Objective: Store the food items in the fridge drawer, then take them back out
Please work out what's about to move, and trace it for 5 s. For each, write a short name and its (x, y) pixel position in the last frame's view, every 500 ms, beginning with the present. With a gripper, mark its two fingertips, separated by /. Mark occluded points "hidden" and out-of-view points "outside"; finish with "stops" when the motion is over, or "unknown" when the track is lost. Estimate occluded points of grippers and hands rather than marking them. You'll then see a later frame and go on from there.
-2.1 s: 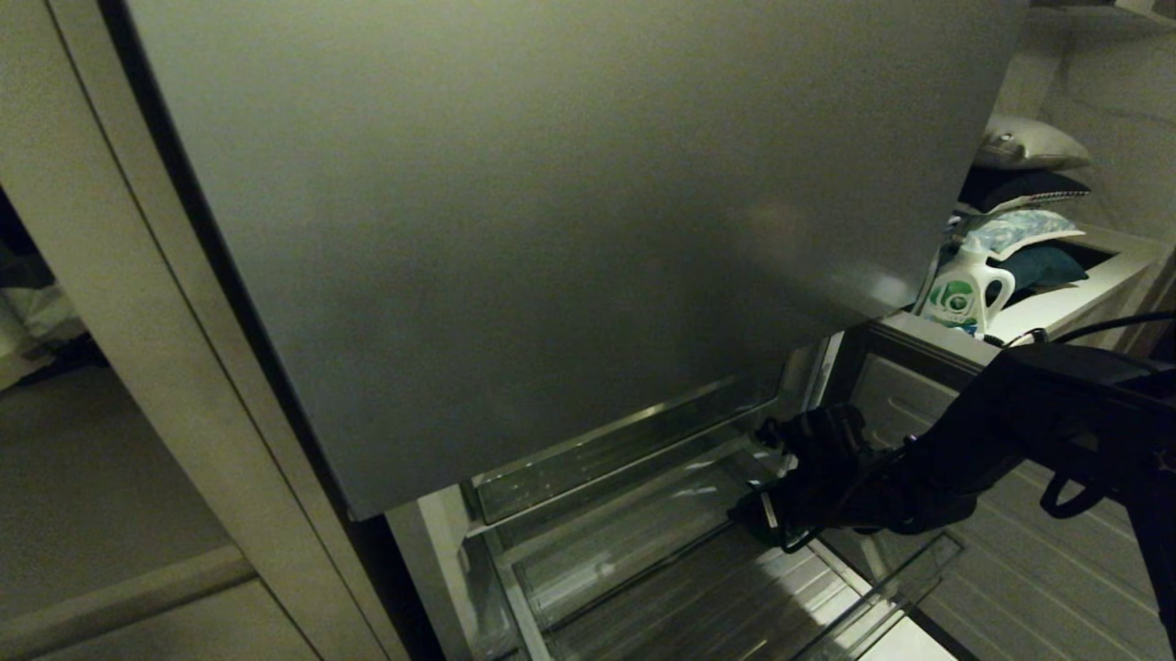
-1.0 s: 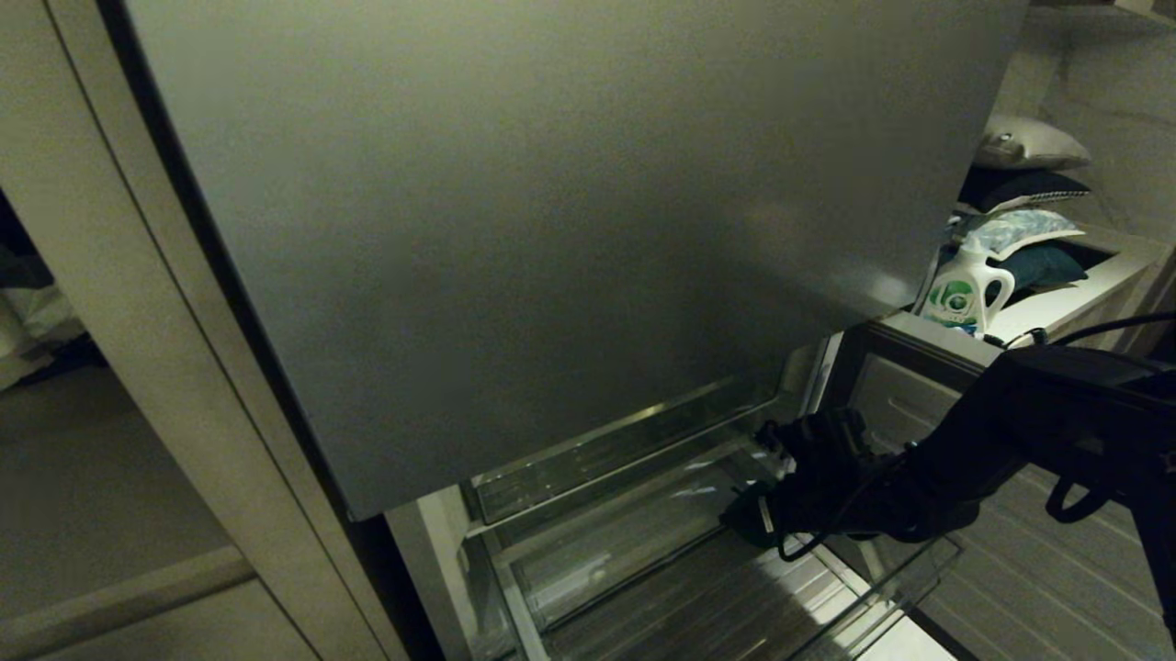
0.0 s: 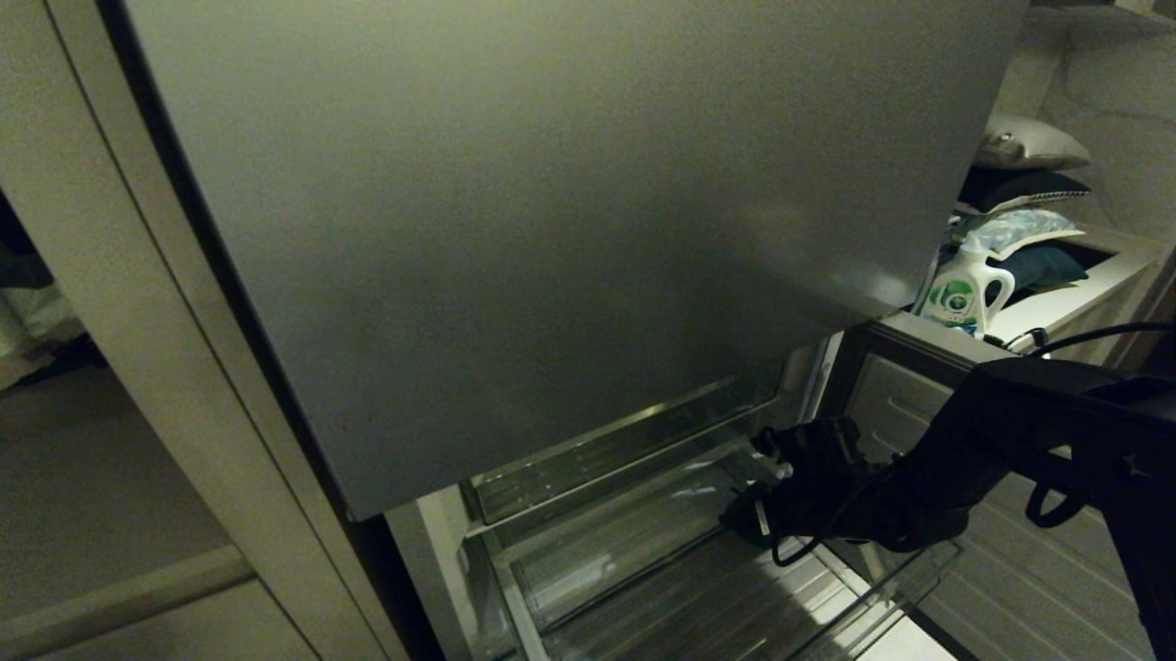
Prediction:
green bell pepper: (752, 514) (752, 514) (753, 512) (762, 505) (790, 506) (843, 509) (980, 514) (1138, 585) hidden hidden hidden
robot's right gripper: (724, 516)/(782, 503) (732, 516)/(775, 507) (736, 512)/(774, 504) (745, 507)/(785, 497) (764, 509)/(807, 497) (802, 512)/(848, 497) (909, 507)/(968, 491) (1157, 599)/outside outside outside outside

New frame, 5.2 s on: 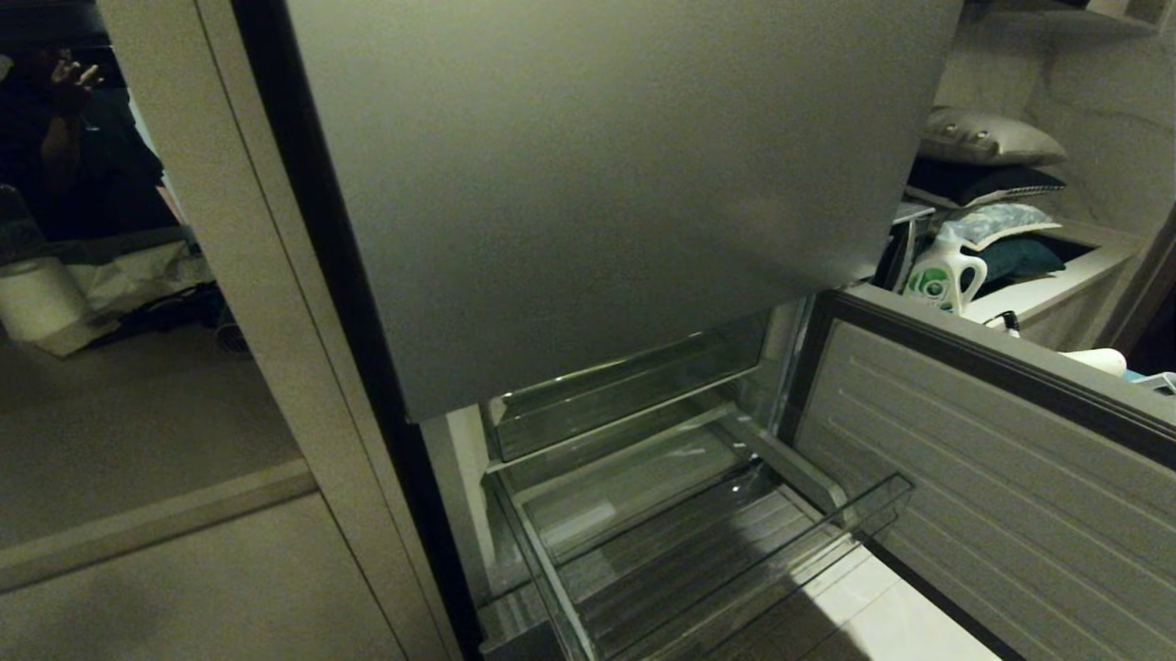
robot's right gripper: outside outside outside outside outside outside outside outside outside outside (931, 432)/(977, 418)

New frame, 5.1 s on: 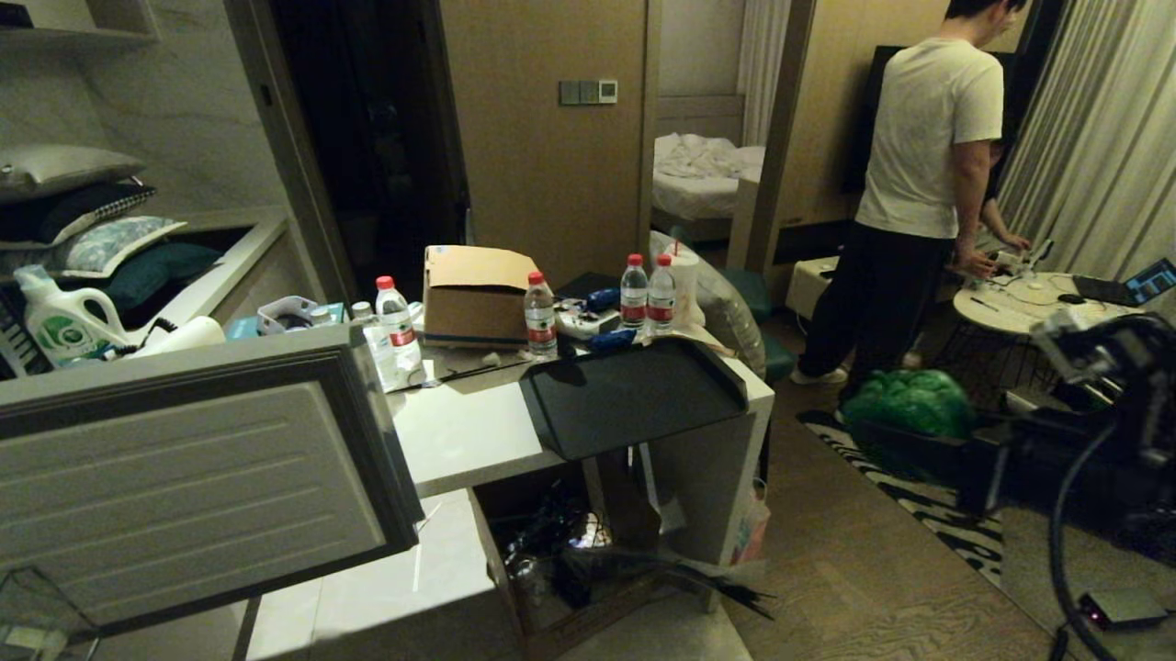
green bell pepper: (908, 424) (822, 412) (737, 400) (754, 378) (758, 366) (765, 372) (770, 377) (760, 381) (735, 386) (711, 392) (701, 407)
robot's right gripper: (870, 424)/(914, 410) (727, 416)/(771, 402) (713, 400)/(756, 390) (732, 381)/(773, 374) (740, 363)/(779, 357) (745, 373)/(784, 365) (751, 375)/(790, 367) (753, 381)/(792, 372) (747, 383)/(785, 373) (697, 391)/(733, 377) (681, 410)/(716, 395)

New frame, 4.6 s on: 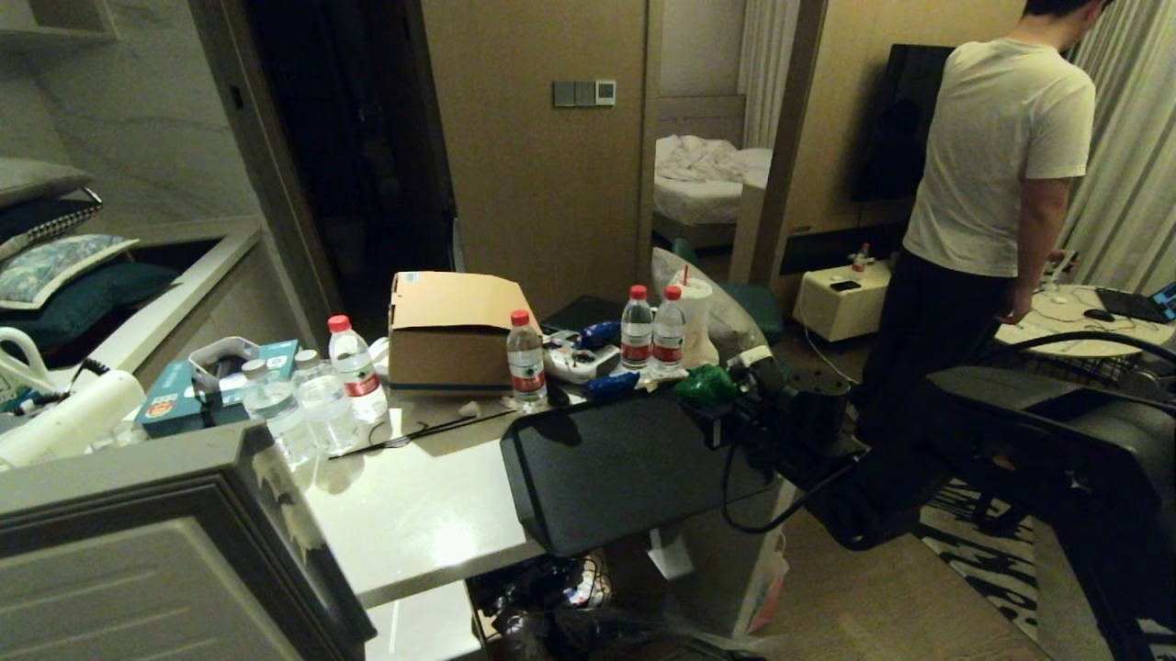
green bell pepper: (706, 393) (702, 407) (706, 408) (710, 412) (686, 445) (684, 465) (691, 478) stops
robot's right gripper: (688, 397)/(724, 382) (683, 409)/(718, 394) (685, 411)/(719, 397) (692, 413)/(729, 399) (689, 418)/(735, 400) (698, 426)/(748, 408) (755, 449)/(781, 438) (852, 479)/(854, 478) (1031, 524)/(1033, 523) outside outside

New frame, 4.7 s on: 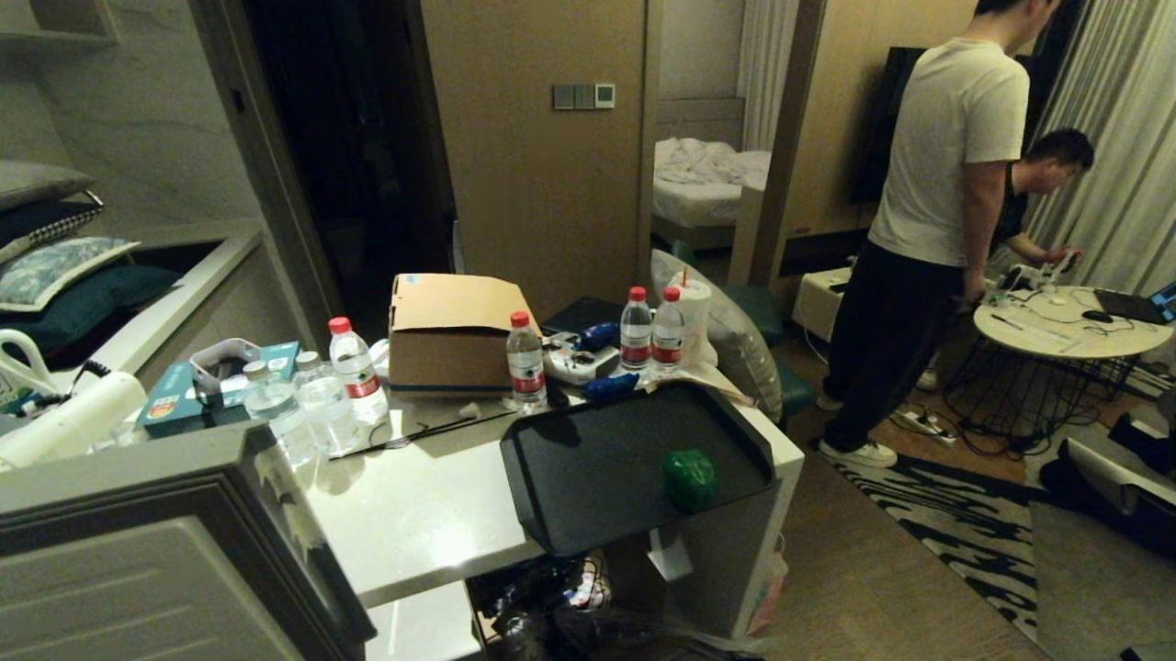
brown potato: hidden hidden hidden hidden (230, 597) (394, 483) (515, 395) (552, 385) (582, 396) (590, 417) (595, 446)
robot's left gripper: outside outside outside outside (211, 532)/(251, 587) (390, 425)/(435, 470) (485, 353)/(548, 377) (521, 365)/(577, 385) (559, 378)/(610, 395) (565, 404)/(609, 418) (573, 436)/(614, 451)

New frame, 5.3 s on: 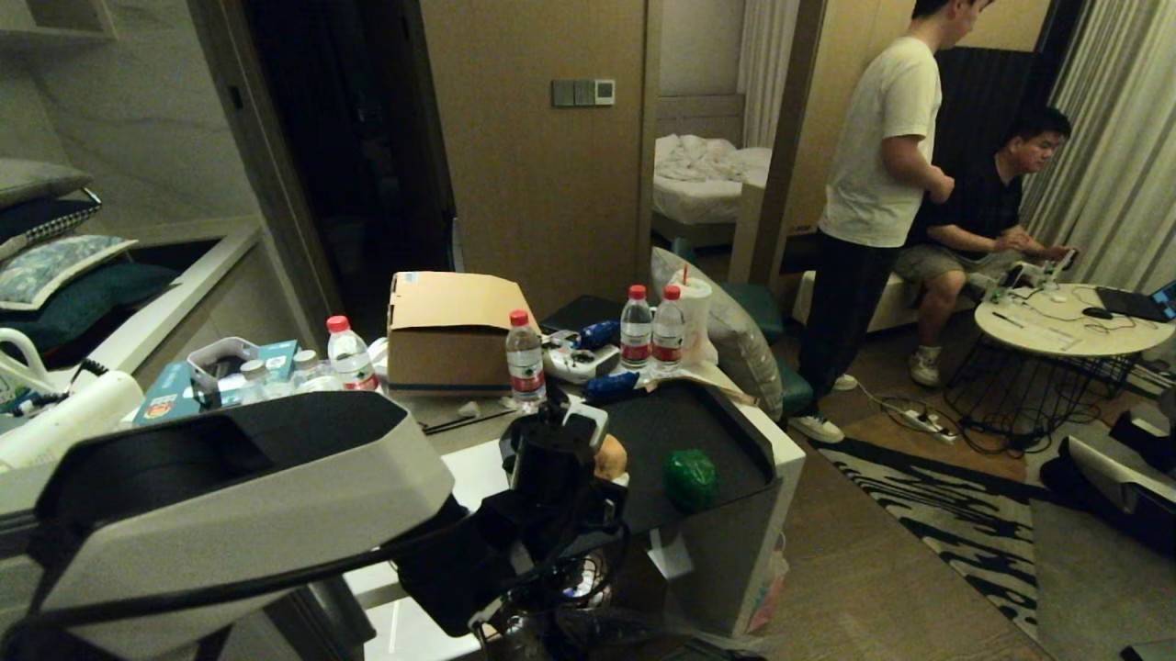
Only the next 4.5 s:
robot's left gripper: (583, 450)/(623, 465) (599, 462)/(638, 478) (594, 459)/(632, 474) (582, 438)/(619, 450) (577, 436)/(630, 452) (576, 435)/(638, 455) (588, 409)/(627, 422) (455, 366)/(459, 367) (45, 475)/(51, 475) outside

